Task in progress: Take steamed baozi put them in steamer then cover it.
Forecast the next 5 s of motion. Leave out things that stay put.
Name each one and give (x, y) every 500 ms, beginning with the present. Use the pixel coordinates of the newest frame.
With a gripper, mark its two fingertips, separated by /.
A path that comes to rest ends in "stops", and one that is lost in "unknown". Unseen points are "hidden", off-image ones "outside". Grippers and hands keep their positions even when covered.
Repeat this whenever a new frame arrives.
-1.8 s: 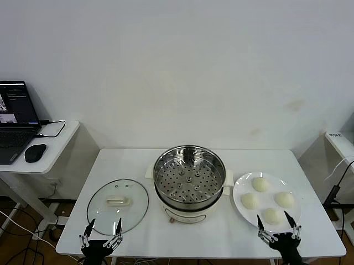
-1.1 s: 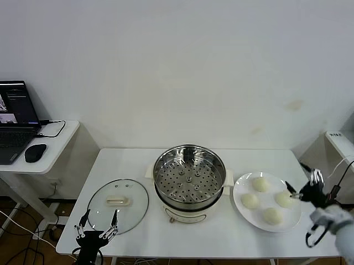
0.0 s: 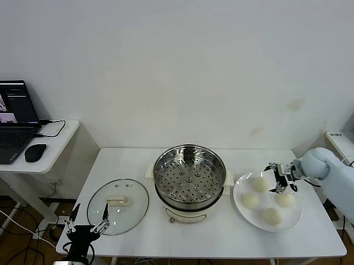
white baozi: (261, 184) (261, 184) (260, 183) (262, 180) (264, 169) (236, 149) (197, 146) (184, 154) (185, 159) stops
robot's left gripper: (79, 204)/(107, 204) (76, 201)/(104, 201) (75, 200)/(103, 200) (74, 199)/(103, 199) (78, 196)/(106, 197) (75, 194)/(103, 195) (65, 190)/(95, 190) (63, 190)/(93, 190) (63, 190)/(93, 190) (63, 188)/(93, 187) (68, 184)/(99, 186)
robot's right gripper: (265, 173)/(269, 192) (261, 175)/(266, 193) (260, 177)/(263, 191) (262, 175)/(266, 189) (263, 160)/(268, 175) (223, 135)/(230, 150) (180, 143)/(192, 154) (178, 153)/(192, 160) (179, 156)/(196, 163) (188, 148)/(204, 161) (233, 155)/(246, 174)

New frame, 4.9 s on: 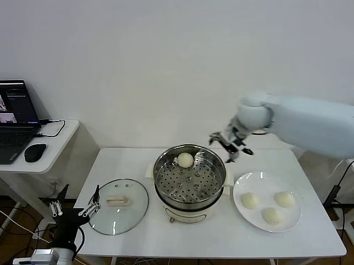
white baozi: (250, 200) (250, 200) (250, 200) (250, 200) (250, 200) (251, 191) (251, 179) (241, 173) (213, 174) (186, 174) (170, 176)
robot's left gripper: (67, 185)/(97, 185) (69, 184)/(99, 185) (67, 184)/(97, 185) (64, 185)/(94, 186) (64, 185)/(94, 185) (64, 185)/(94, 185) (64, 183)/(95, 184) (66, 181)/(96, 182) (59, 178)/(91, 179) stops
robot's right gripper: (224, 150)/(237, 168) (255, 175)/(264, 197) (261, 190)/(267, 210) (258, 191)/(262, 211) (252, 193)/(255, 210) (251, 193)/(253, 207) (255, 181)/(257, 195) (237, 148)/(238, 164) (190, 151)/(191, 167) (173, 164)/(174, 180) (173, 165)/(174, 185)

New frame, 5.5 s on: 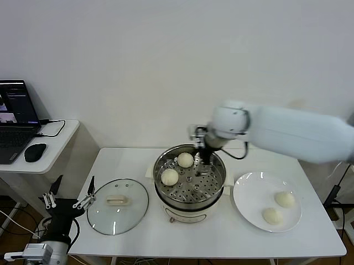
white baozi: (272, 216) (272, 216) (272, 216) (272, 216) (272, 216) (271, 214) (270, 200) (244, 161) (206, 162) (188, 176) (187, 187)
robot's left gripper: (61, 175)/(92, 176) (65, 178)/(96, 180) (64, 181)/(95, 182) (61, 182)/(92, 183) (60, 182)/(91, 183) (59, 181)/(90, 182) (59, 179)/(91, 180) (61, 178)/(93, 179) (55, 177)/(87, 178) (47, 175)/(81, 175) (45, 175)/(79, 174)
robot's right gripper: (204, 156)/(206, 178) (255, 178)/(261, 200) (276, 199)/(283, 222) (275, 205)/(280, 226) (273, 205)/(277, 225) (272, 208)/(275, 222) (272, 196)/(275, 210) (248, 150)/(250, 165) (198, 151)/(205, 166) (182, 171)/(194, 182) (181, 183)/(195, 191)

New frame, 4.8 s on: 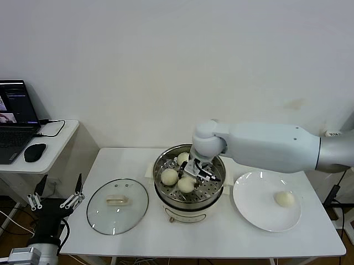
white baozi: (186, 184) (188, 192) stops
white baozi: (284, 199) (284, 199) (284, 199) (284, 199) (284, 199) (284, 199) (284, 199) (284, 199) (284, 198) (277, 179) (239, 157)
robot's left gripper: (45, 175)/(79, 174) (46, 176)/(80, 175) (47, 174)/(81, 173) (51, 170)/(84, 171) (58, 172)/(90, 173) (55, 175)/(87, 176) (53, 176)/(85, 177) (53, 176)/(85, 177) (53, 177)/(85, 178) (54, 174)/(87, 176) (57, 172)/(89, 174)
robot's right gripper: (182, 179)/(195, 188) (182, 188)/(197, 196) (184, 176)/(203, 188) (218, 153)/(230, 174) (266, 169)/(273, 191) (285, 182)/(291, 202) (285, 187)/(291, 206) (283, 189)/(288, 207) (284, 193)/(287, 205) (282, 178)/(285, 191) (243, 148)/(245, 162)

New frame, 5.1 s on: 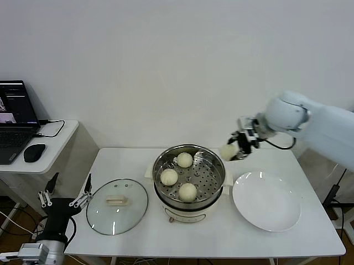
white baozi: (230, 152) (220, 160) (210, 167) (204, 172) stops
robot's left gripper: (57, 172)/(89, 174) (52, 173)/(85, 174) (51, 173)/(84, 174) (52, 173)/(85, 174) (56, 172)/(88, 173) (64, 176)/(95, 177) (76, 177)/(105, 183) (95, 184)/(111, 198) (114, 196)/(117, 211) (116, 193)/(117, 207) (114, 187)/(115, 201)
robot's right gripper: (232, 146)/(235, 160) (204, 155)/(206, 169) (206, 164)/(207, 177) (207, 162)/(208, 181) (208, 151)/(205, 172) (217, 135)/(204, 154) (260, 148)/(238, 157) (304, 183)/(277, 184) (313, 197)/(286, 195) (313, 203)/(285, 201) (311, 205)/(284, 203)

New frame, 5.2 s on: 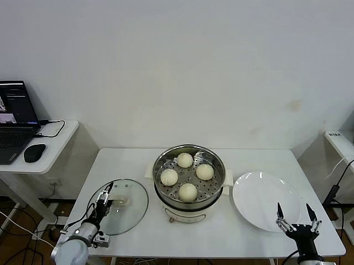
glass lid with cream handle: (118, 206) (118, 206) (117, 206) (111, 204) (92, 189) (111, 171) (147, 166) (166, 168) (185, 171) (189, 172) (189, 173)
robot's left gripper: (114, 184)/(114, 198) (115, 182)/(117, 194) (117, 187)/(118, 192) (113, 188)/(114, 189) (92, 174)/(93, 175) (98, 150)/(99, 151) (140, 144)/(141, 146) (175, 144)/(176, 146) (189, 147)/(189, 149) (190, 151)/(190, 153) (191, 152)/(191, 153)
robot's right gripper: (310, 206)/(283, 203) (308, 207)/(281, 205) (305, 208)/(279, 206) (301, 207)/(275, 206) (296, 206)/(270, 206) (295, 206)/(268, 206) (293, 208)/(267, 209) (291, 209)/(265, 210) (289, 210)/(263, 211) (286, 210)/(260, 211) (285, 211)/(259, 212)

